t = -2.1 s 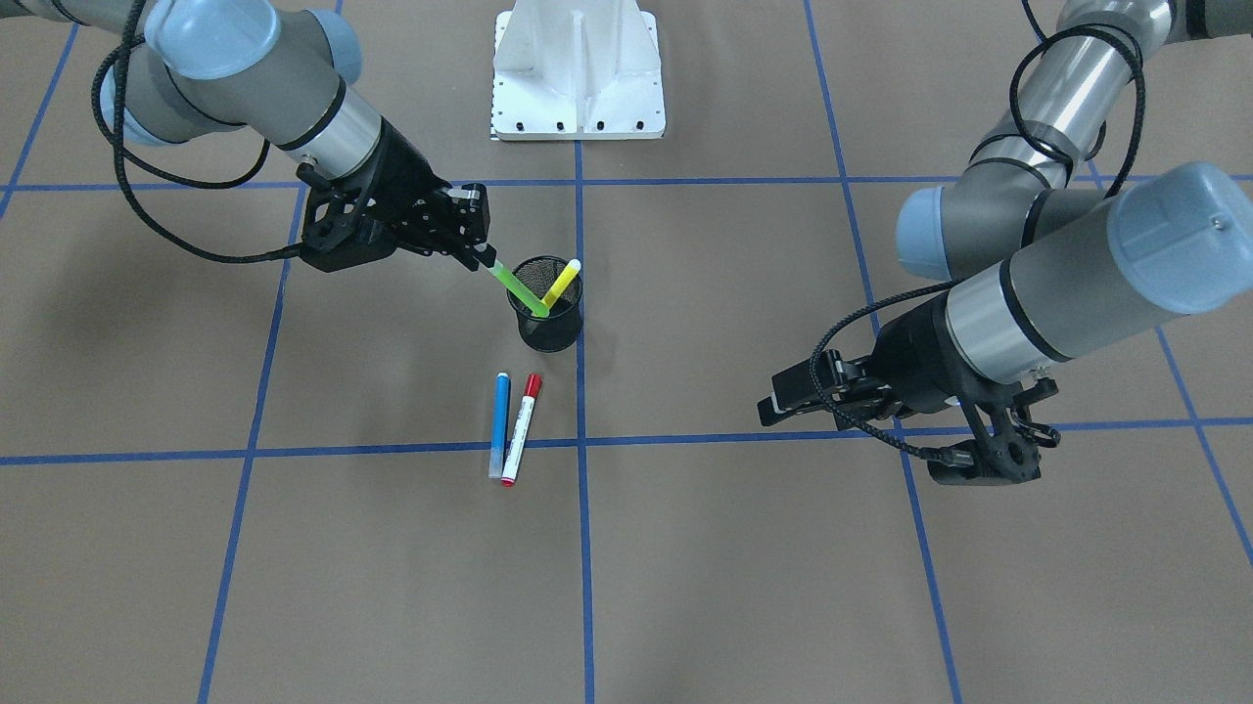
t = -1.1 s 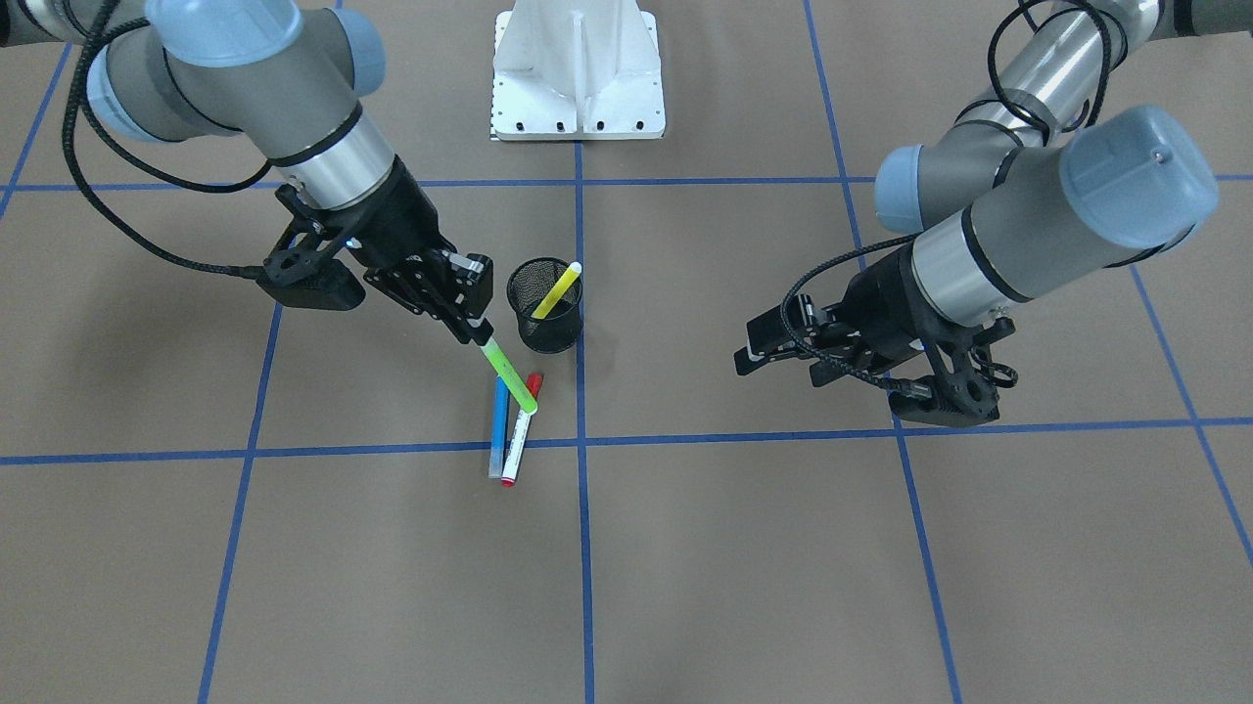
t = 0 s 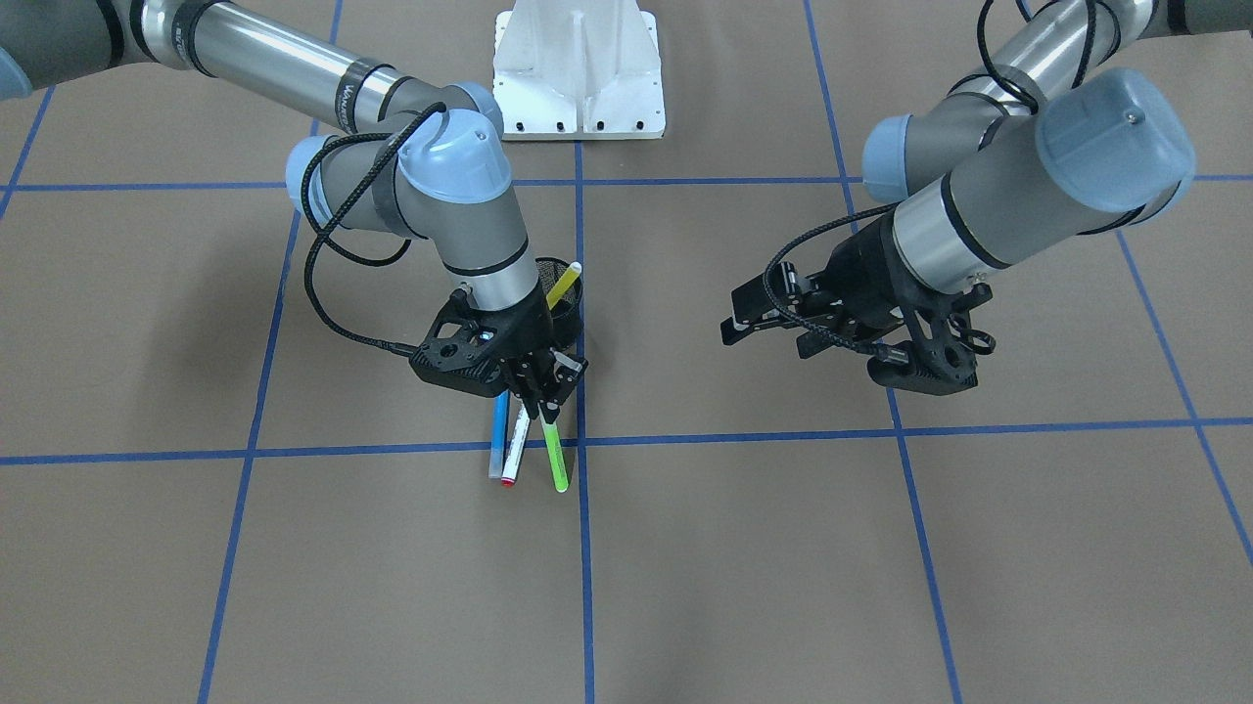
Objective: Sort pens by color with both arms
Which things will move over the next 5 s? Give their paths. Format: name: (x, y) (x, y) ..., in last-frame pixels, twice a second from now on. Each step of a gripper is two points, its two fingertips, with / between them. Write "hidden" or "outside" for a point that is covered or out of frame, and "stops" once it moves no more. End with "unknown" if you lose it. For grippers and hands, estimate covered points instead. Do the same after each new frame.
robot's left gripper: (796, 350)/(727, 336) (794, 350)/(725, 336) (789, 350)/(720, 336) (742, 335)/(673, 319) (703, 311)/(636, 300) (644, 286)/(579, 285) (609, 278)/(554, 282) (591, 260)/(544, 265) (586, 263)/(546, 267) (594, 277)/(555, 281) (588, 277)/(552, 280)
robot's right gripper: (552, 419)/(539, 416) (560, 412)/(546, 408) (575, 392)/(518, 385) (488, 392)/(416, 384) (396, 412)/(317, 404) (347, 423)/(257, 420) (338, 429)/(246, 428) stops

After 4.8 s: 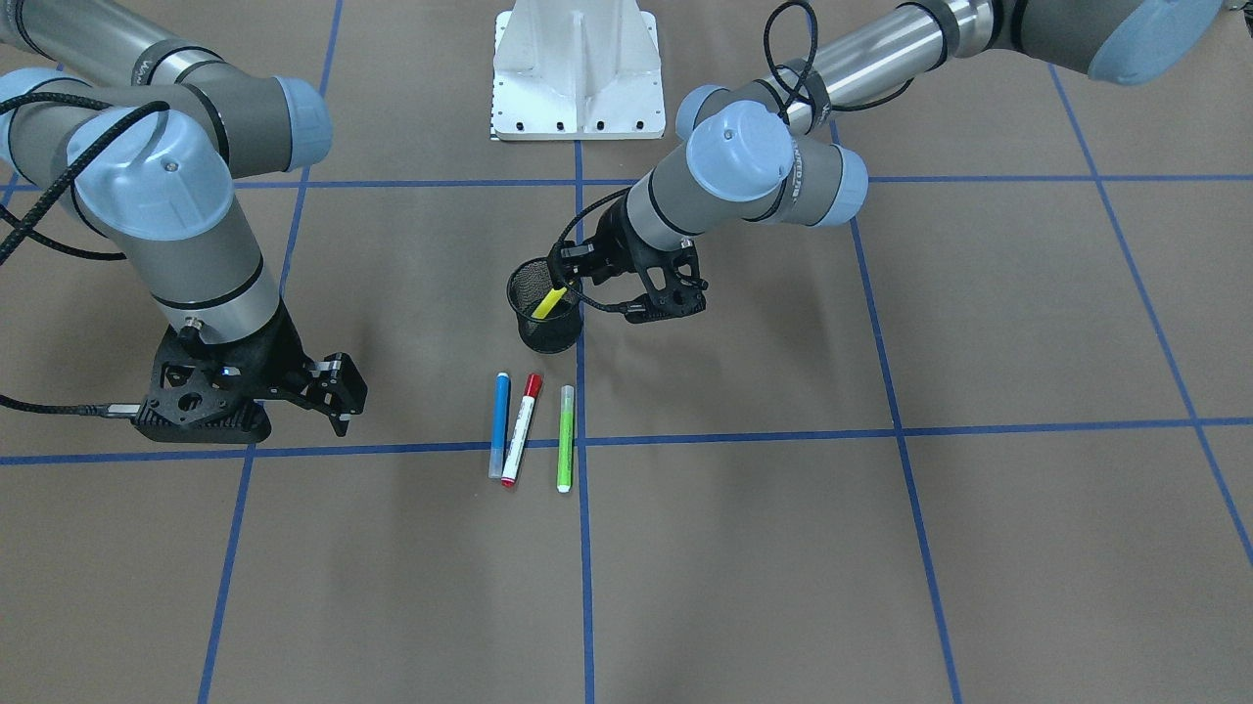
yellow pen: (552, 297) (552, 297) (552, 297) (551, 297) (548, 297) (546, 297) (540, 279) (547, 271) (579, 307) (611, 344) (623, 379)
robot's left gripper: (591, 278)/(554, 282) (584, 274)/(550, 277) (581, 273)/(551, 275) (579, 273)/(555, 275) (574, 273)/(558, 275) (571, 272)/(557, 273) (561, 244)/(547, 245) (560, 225)/(547, 224) (596, 232)/(583, 231) (636, 273)/(622, 273) (676, 381)/(664, 383)

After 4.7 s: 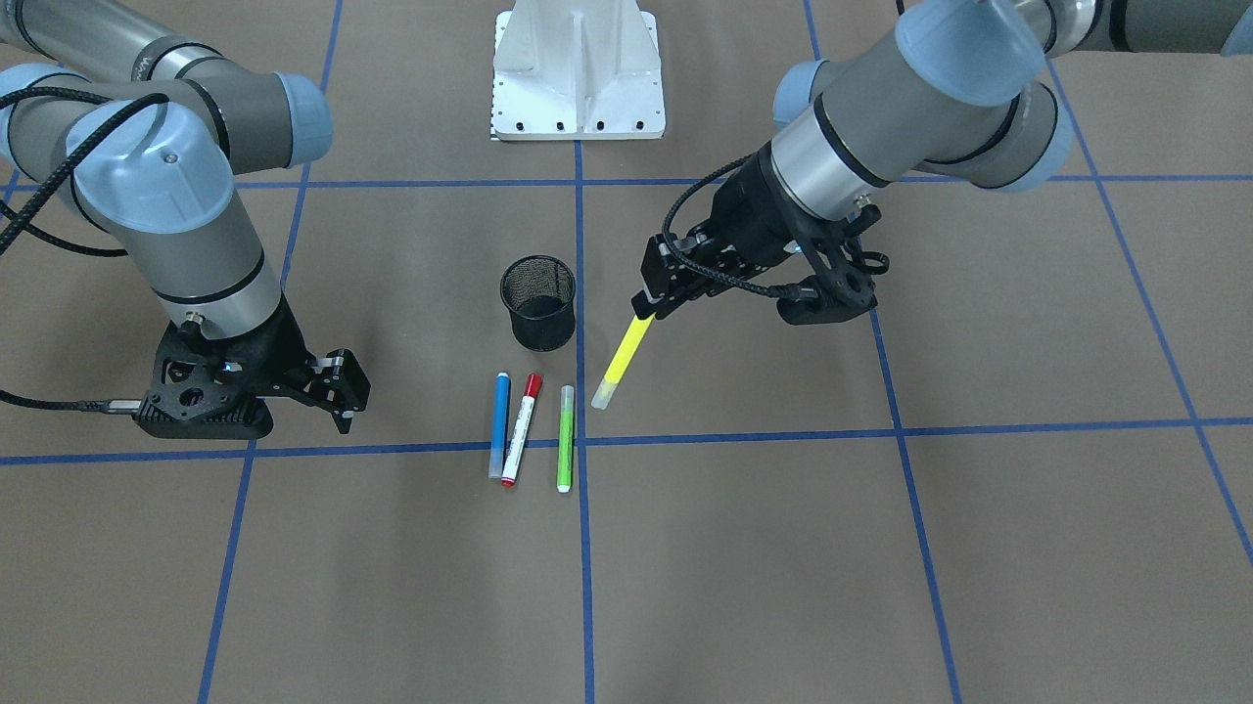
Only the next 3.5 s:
yellow pen: (623, 358) (623, 392) (623, 426) (613, 439) (593, 434) stops
robot's left gripper: (651, 309)/(638, 310) (671, 409)/(659, 412) (643, 412)/(630, 413) (628, 395)/(615, 395) (626, 383)/(595, 380) (717, 390)/(648, 378) (973, 415)/(899, 390) outside/(1233, 365)
robot's right gripper: (345, 428)/(253, 427) (347, 426)/(256, 425) (348, 426)/(256, 425) (350, 425)/(258, 425) (349, 425)/(257, 425) (286, 448)/(188, 451) (74, 474)/outside outside

